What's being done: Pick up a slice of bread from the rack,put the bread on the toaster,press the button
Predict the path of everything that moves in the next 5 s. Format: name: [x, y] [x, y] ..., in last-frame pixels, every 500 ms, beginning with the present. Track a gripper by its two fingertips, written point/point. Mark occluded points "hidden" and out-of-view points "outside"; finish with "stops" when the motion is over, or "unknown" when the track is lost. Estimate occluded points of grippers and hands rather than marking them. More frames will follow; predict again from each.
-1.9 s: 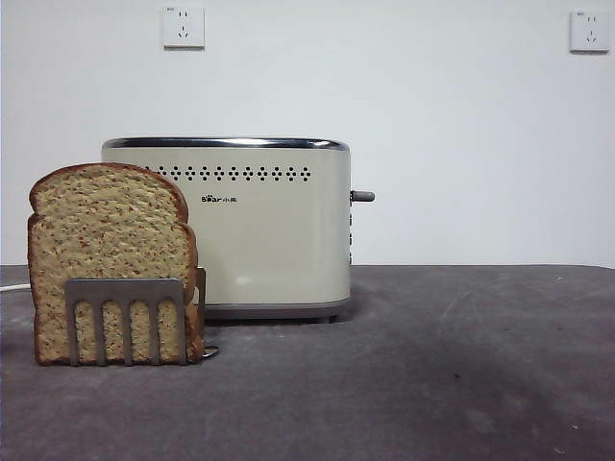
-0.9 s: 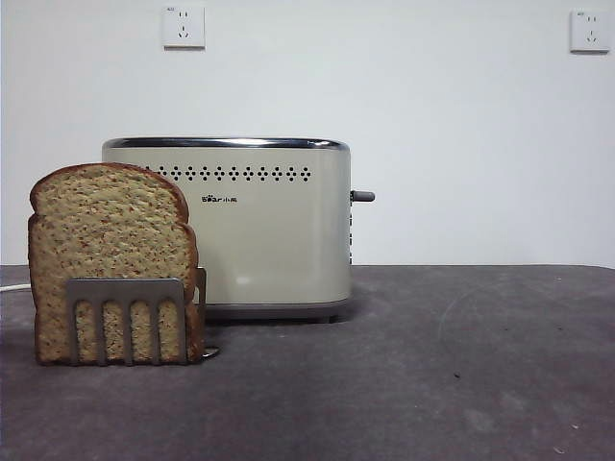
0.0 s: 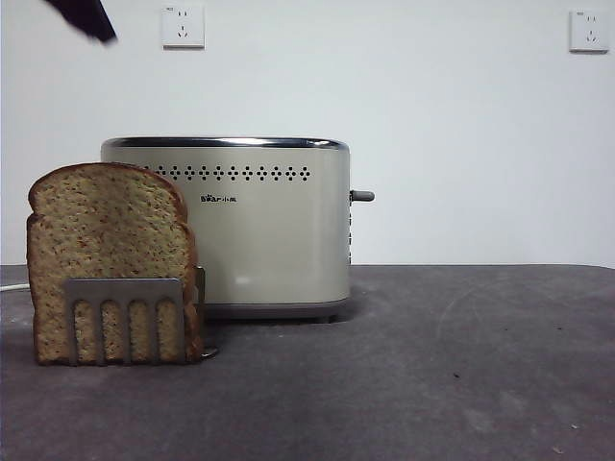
slice of bread: [113, 265] [113, 265] [113, 261] [128, 132] [176, 51] [213, 68] [226, 99] [220, 146] [219, 151] [219, 152] [219, 162]
left gripper: [92, 35]/[111, 41] [110, 199]/[134, 199] [120, 202]/[126, 200] [128, 71]/[135, 71] outside [216, 44]/[220, 44] [234, 74]/[238, 74] [236, 81]/[227, 75] outside outside outside
right gripper: outside outside outside outside outside outside outside [502, 27]/[499, 23] [395, 98]/[393, 96] [365, 149]/[363, 147] [360, 199]/[358, 196]

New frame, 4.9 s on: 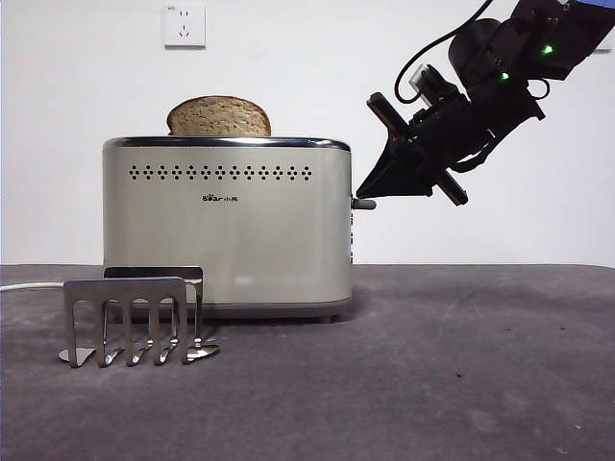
slice of bread: [219, 158] [219, 188] [218, 195] [218, 195] [214, 151] stops
gray toaster lever: [363, 204] [363, 230] [362, 242] [362, 243] [362, 196] stops
right gripper: [359, 196]/[357, 193] [368, 223]/[365, 220] [363, 235]/[360, 232] [362, 235]/[359, 232] [413, 61]/[409, 58] outside outside outside outside outside outside

